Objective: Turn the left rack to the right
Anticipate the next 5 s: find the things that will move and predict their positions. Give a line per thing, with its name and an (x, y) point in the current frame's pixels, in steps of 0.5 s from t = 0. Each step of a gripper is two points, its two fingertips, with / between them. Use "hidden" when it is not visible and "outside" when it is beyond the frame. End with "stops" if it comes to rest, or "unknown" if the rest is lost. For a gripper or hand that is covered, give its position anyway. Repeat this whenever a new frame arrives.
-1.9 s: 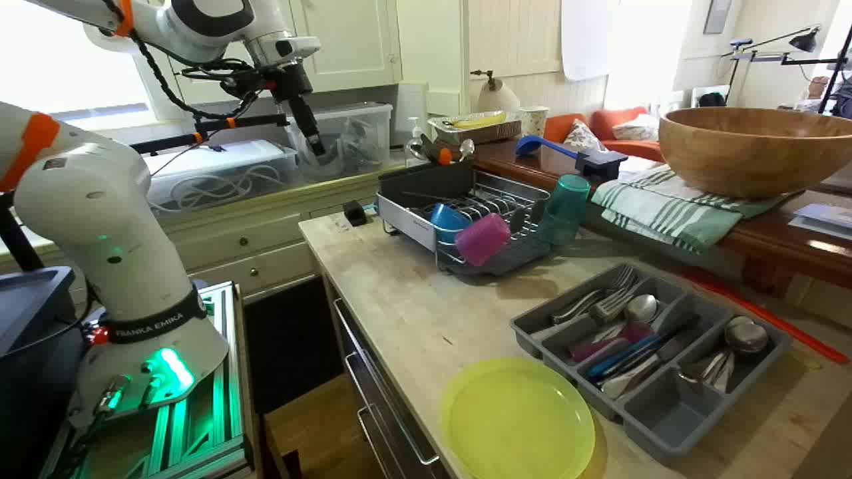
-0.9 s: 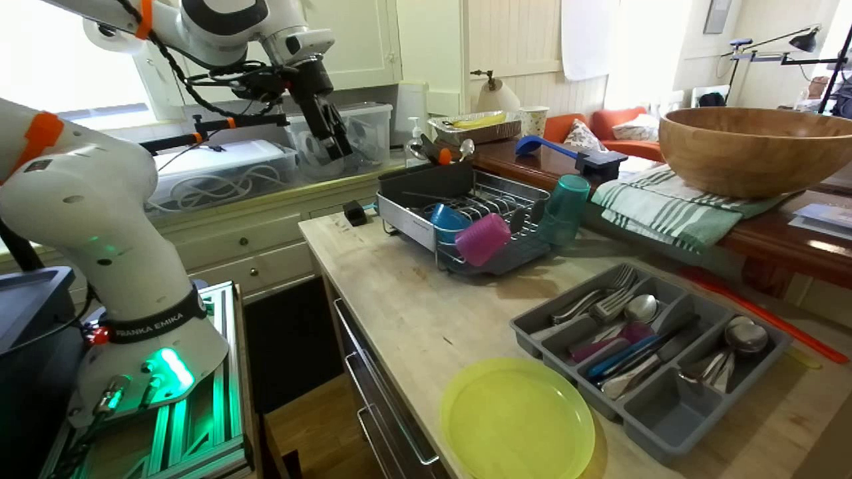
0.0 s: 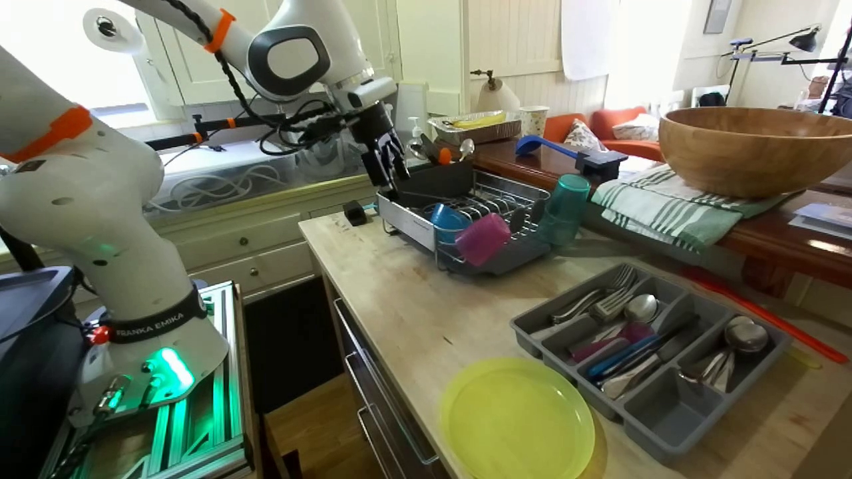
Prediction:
pink cup: (483, 239) (483, 239) (483, 239) (483, 239) (483, 239) (483, 239) (483, 239) (482, 239) (477, 242) (470, 244) (463, 246)
gripper: (397, 199)/(405, 181) (402, 215)/(410, 194) (402, 214)/(411, 194) (405, 221)/(416, 200) (413, 224)/(424, 204) (414, 230)/(422, 217) (412, 231)/(419, 225) (412, 229)/(416, 227) (409, 229)/(413, 228) stops

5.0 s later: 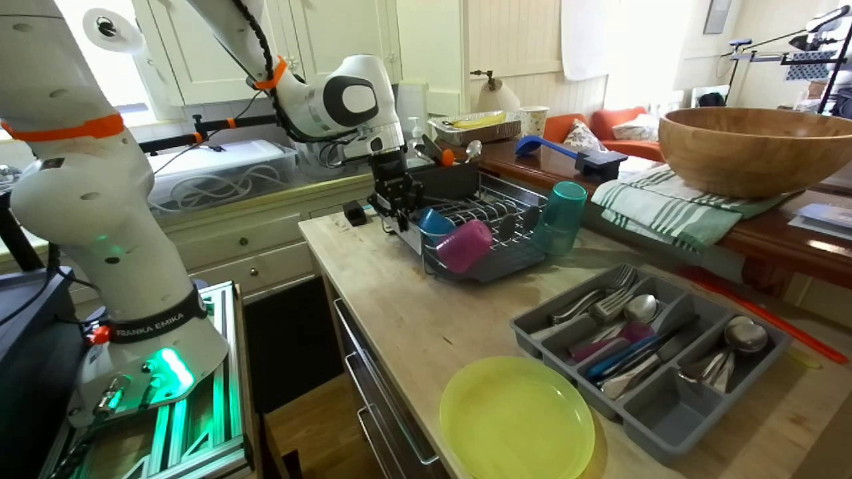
pink cup: (463, 246) (463, 246) (462, 246) (460, 246) (449, 245) (442, 243) (437, 243) (426, 245) (414, 246) (400, 248) (384, 249)
blue cup: (435, 226) (435, 226) (435, 226) (435, 226) (429, 224) (424, 222) (421, 222) (414, 222) (407, 222) (400, 222) (394, 221)
teal tumbler: (560, 218) (560, 218) (559, 218) (558, 219) (555, 221) (552, 222) (549, 224) (542, 229) (535, 234) (525, 239) (513, 244)
gripper: (403, 230)/(408, 229) (403, 230)/(408, 229) (403, 230)/(408, 229) (402, 230)/(406, 229) (399, 227)/(404, 226) (398, 223)/(403, 223) (398, 223)/(403, 223) (398, 223)/(403, 223) (391, 223)/(396, 223) (380, 223)/(385, 224) (375, 223)/(379, 224)

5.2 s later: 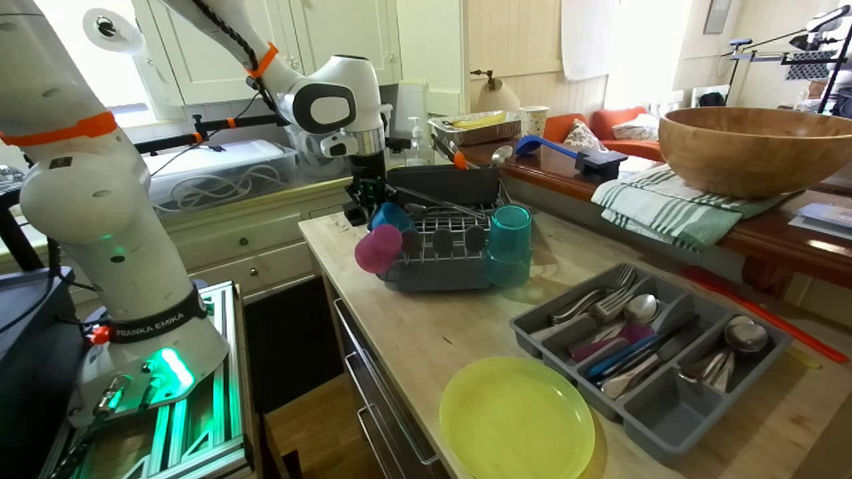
gray dish rack: (449, 229) (449, 229) (446, 228) (438, 225) (433, 224) (430, 224) (429, 226) stops
pink cup: (378, 249) (377, 249) (372, 245) (360, 238) (348, 234) (339, 231) (334, 232) (329, 233) stops
blue cup: (391, 221) (391, 221) (391, 218) (391, 214) (388, 213) (381, 217) (378, 216) (374, 217) (373, 219) (381, 222) (400, 225)
teal tumbler: (509, 246) (508, 246) (499, 246) (480, 248) (462, 249) (450, 251) (442, 254) (436, 258) stops
gripper: (374, 223)/(379, 224) (374, 223)/(379, 224) (375, 220)/(379, 221) (375, 214)/(378, 216) (374, 211)/(376, 212) (371, 208)/(373, 210) (370, 206)/(372, 208) (365, 210)/(368, 212) (365, 209)/(368, 211) (365, 199)/(373, 212) (382, 181)/(386, 201)

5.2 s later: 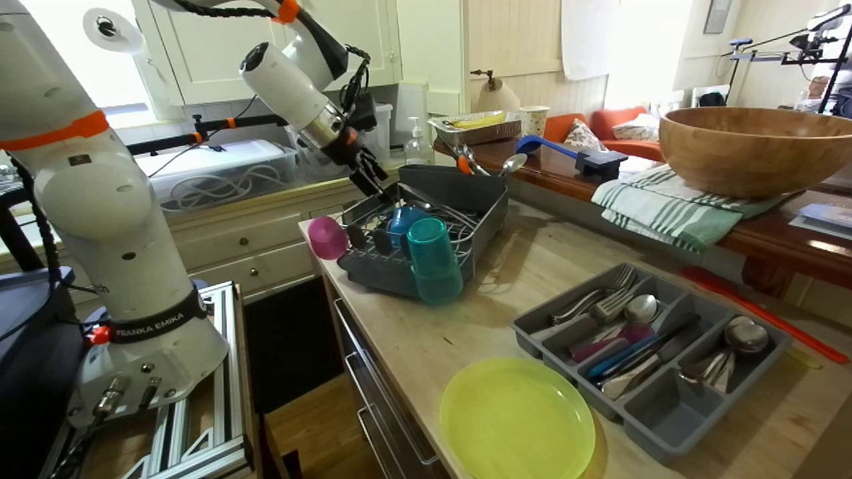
gripper: (385, 179)/(388, 199) (381, 185)/(387, 202) (366, 210)/(380, 221) (370, 183)/(388, 180) (370, 178)/(390, 173) (387, 160)/(407, 147) (417, 155)/(442, 142) (426, 175)/(454, 168) (433, 173)/(462, 165) (438, 181)/(466, 179) (440, 179)/(470, 183)

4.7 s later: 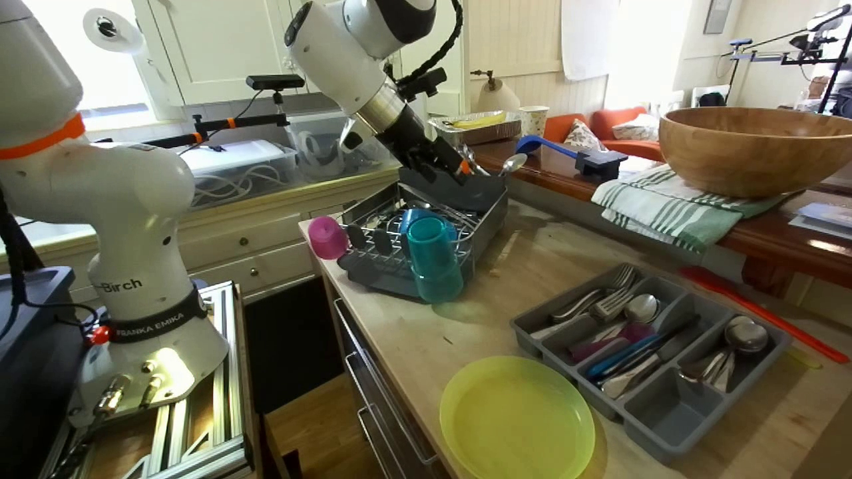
gripper: (435, 181)/(463, 182) (448, 176)/(479, 182) (451, 175)/(481, 182) (471, 178)/(500, 191) (474, 181)/(504, 194) (474, 193)/(507, 205) (469, 206)/(505, 217) (473, 218)/(511, 226) (482, 231)/(506, 238) (483, 233)/(488, 235) (479, 233)/(483, 236)

